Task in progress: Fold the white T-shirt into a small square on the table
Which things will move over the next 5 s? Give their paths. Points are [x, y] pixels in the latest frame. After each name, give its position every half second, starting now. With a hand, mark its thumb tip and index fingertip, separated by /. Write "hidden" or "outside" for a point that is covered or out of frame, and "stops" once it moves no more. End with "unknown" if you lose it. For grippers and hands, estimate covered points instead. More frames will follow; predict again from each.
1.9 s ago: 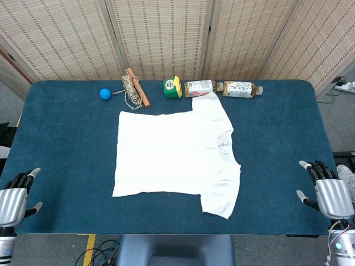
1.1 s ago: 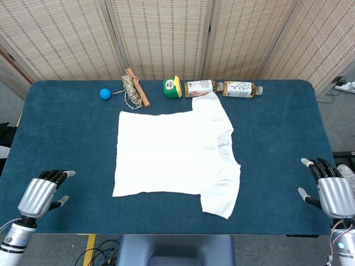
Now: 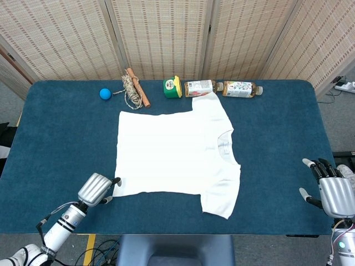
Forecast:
left robot hand: [112, 197]/[120, 185] [115, 198]/[124, 186] [117, 196]/[124, 185] [119, 193]/[124, 186] [121, 191]/[124, 187] stops
right robot hand: [300, 188]/[303, 160] [303, 190]/[307, 161] [304, 190]/[308, 161] [304, 191]/[308, 161] [299, 191]/[302, 163] [277, 194]/[271, 168] [256, 197]/[251, 181] [242, 199]/[238, 188] [237, 196]/[234, 187] [235, 195]/[230, 187] [232, 192]/[229, 187]

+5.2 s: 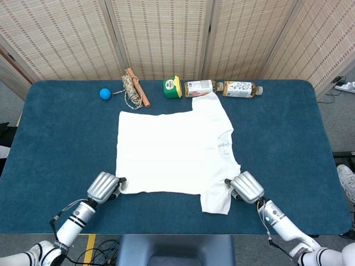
white T-shirt: [180, 154] [179, 158] [177, 172] [175, 194] [175, 204] [176, 199] [177, 188] [177, 186] stops
left robot hand: [120, 190]/[123, 188] [114, 193]/[117, 191] [99, 207]/[101, 204] [82, 227]/[85, 225] [79, 239]/[82, 236] [90, 222]/[93, 219] [108, 189]/[110, 187] [114, 174]/[117, 171] [114, 169]/[118, 164] [114, 166]/[121, 152] [109, 168]/[115, 142]
right robot hand: [231, 191]/[229, 187] [236, 197]/[233, 194] [248, 211]/[244, 207] [259, 232]/[256, 228] [266, 242]/[262, 238] [260, 227]/[257, 224] [248, 204]/[245, 200] [237, 191]/[233, 186] [232, 187]/[229, 181] [230, 183]/[226, 177] [227, 176]/[223, 170]

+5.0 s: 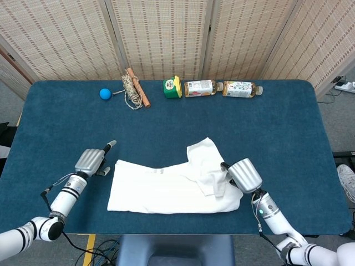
left robot hand: [109, 168]/[115, 142] [107, 169]/[112, 142] [105, 169]/[109, 142] [102, 168]/[106, 140] [100, 166]/[103, 139] [99, 166]/[102, 139] [98, 166]/[100, 139] [96, 166]/[98, 139] [94, 166]/[97, 139] [92, 167]/[94, 140] [90, 167]/[92, 140]
right robot hand: [227, 176]/[223, 170] [227, 172]/[224, 166] [224, 165]/[221, 159] [224, 165]/[217, 147] [226, 169]/[216, 141] [226, 187]/[216, 172] [222, 184]/[215, 176] [217, 175]/[213, 170] [214, 157]/[212, 151] [212, 148]/[210, 142] [210, 144]/[210, 139]

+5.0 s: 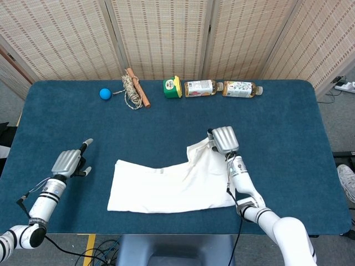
left robot hand: [90, 167]/[92, 140] [89, 167]/[91, 140] [88, 167]/[89, 139] [89, 168]/[91, 141] [88, 169]/[89, 141] [87, 169]/[89, 141] [89, 170]/[91, 142] [90, 171]/[92, 143] [90, 168]/[93, 140] [102, 166]/[109, 145] [116, 170]/[123, 157]
right robot hand: [210, 144]/[210, 139] [209, 141]/[204, 124] [209, 142]/[203, 123] [213, 149]/[209, 134] [212, 150]/[209, 142] [213, 155]/[210, 150] [220, 173]/[216, 168] [224, 181]/[218, 175] [228, 183]/[220, 171] [246, 163]/[239, 150] [258, 160]/[252, 147]

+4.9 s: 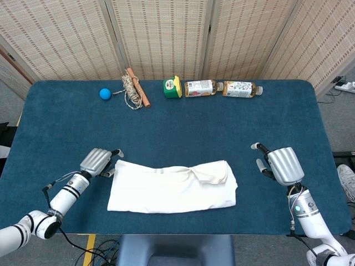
left robot hand: [115, 170]/[123, 156] [118, 171]/[123, 162] [119, 172]/[124, 164] [120, 171]/[126, 165] [122, 170]/[127, 166] [122, 169]/[127, 166] [123, 168]/[126, 168] [121, 163]/[124, 163] [112, 163]/[116, 159] [109, 164]/[114, 150] [103, 170]/[112, 155]
right robot hand: [257, 160]/[252, 147] [260, 162]/[255, 149] [263, 162]/[258, 150] [266, 162]/[262, 149] [269, 161]/[265, 147] stops

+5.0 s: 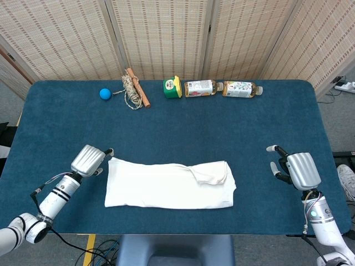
white T-shirt: [170, 185] [170, 185] [170, 185] [170, 185] [170, 185] [170, 185] [170, 185] [170, 185] [161, 184] [132, 183] [113, 183]
left robot hand: [103, 170]/[112, 155] [108, 177]/[115, 172] [108, 179]/[114, 175] [110, 181]/[118, 177] [111, 180]/[116, 177] [112, 181]/[116, 178] [112, 179]/[116, 178] [111, 179]/[115, 179] [94, 178]/[97, 177] [62, 177]/[65, 176] [44, 178]/[47, 176]

